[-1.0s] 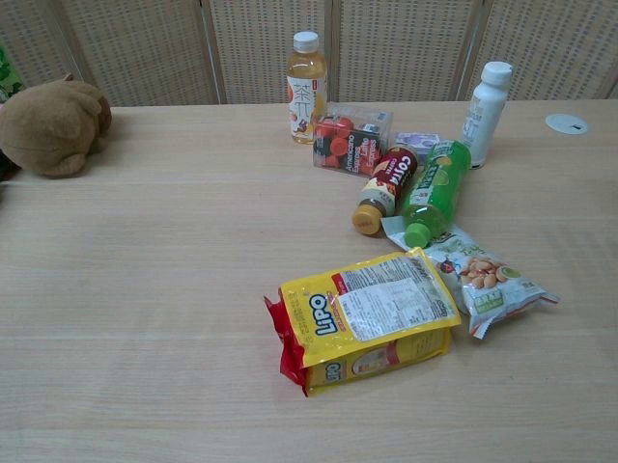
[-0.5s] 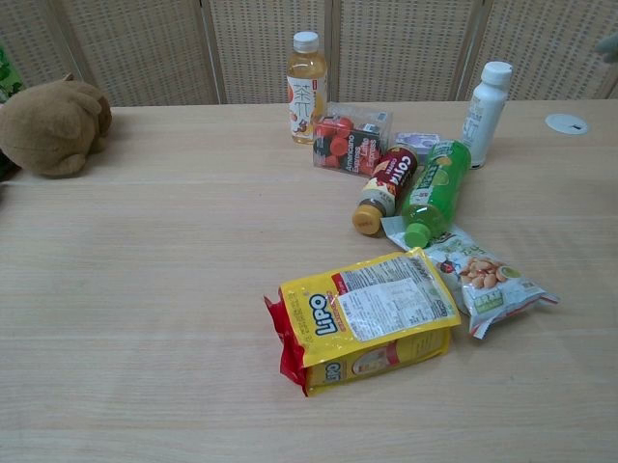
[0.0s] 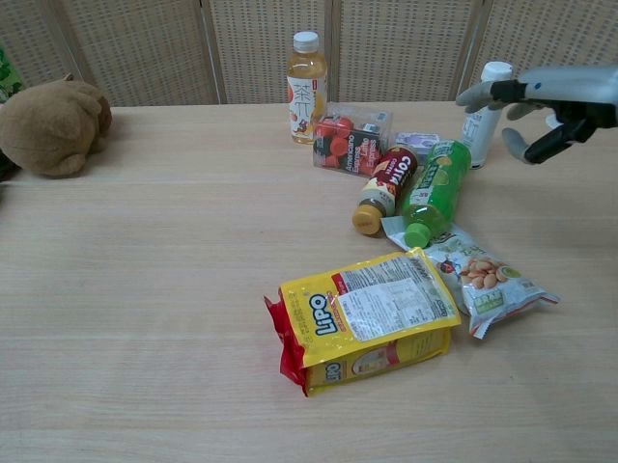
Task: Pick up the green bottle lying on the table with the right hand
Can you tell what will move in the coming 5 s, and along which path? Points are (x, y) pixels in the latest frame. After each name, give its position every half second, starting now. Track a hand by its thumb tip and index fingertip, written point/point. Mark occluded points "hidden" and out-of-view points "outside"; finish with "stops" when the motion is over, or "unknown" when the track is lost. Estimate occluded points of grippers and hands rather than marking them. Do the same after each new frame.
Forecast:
green plastic bottle: (437, 190) (437, 190) (454, 192) (472, 189) (466, 181) (469, 181) (479, 186) (477, 186) (474, 186) (493, 194) (510, 201)
five-fingered robot hand: (506, 131)/(457, 101) (439, 168)/(396, 142) (470, 183)/(426, 162) (500, 191)/(455, 163) (497, 203)/(446, 152) (501, 216)/(448, 157) (525, 219)/(470, 157) (512, 217)/(457, 157) (486, 223)/(433, 167) (497, 224)/(444, 168) (503, 225)/(455, 173)

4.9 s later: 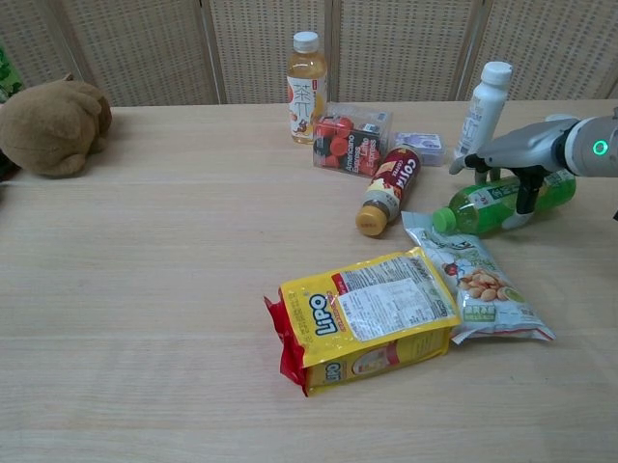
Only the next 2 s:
green plastic bottle: (507, 201) (521, 204) (523, 159) (516, 60) (512, 1)
five-fingered robot hand: (503, 226)/(451, 172) (501, 224)/(473, 180) (501, 177)/(480, 129) outside outside

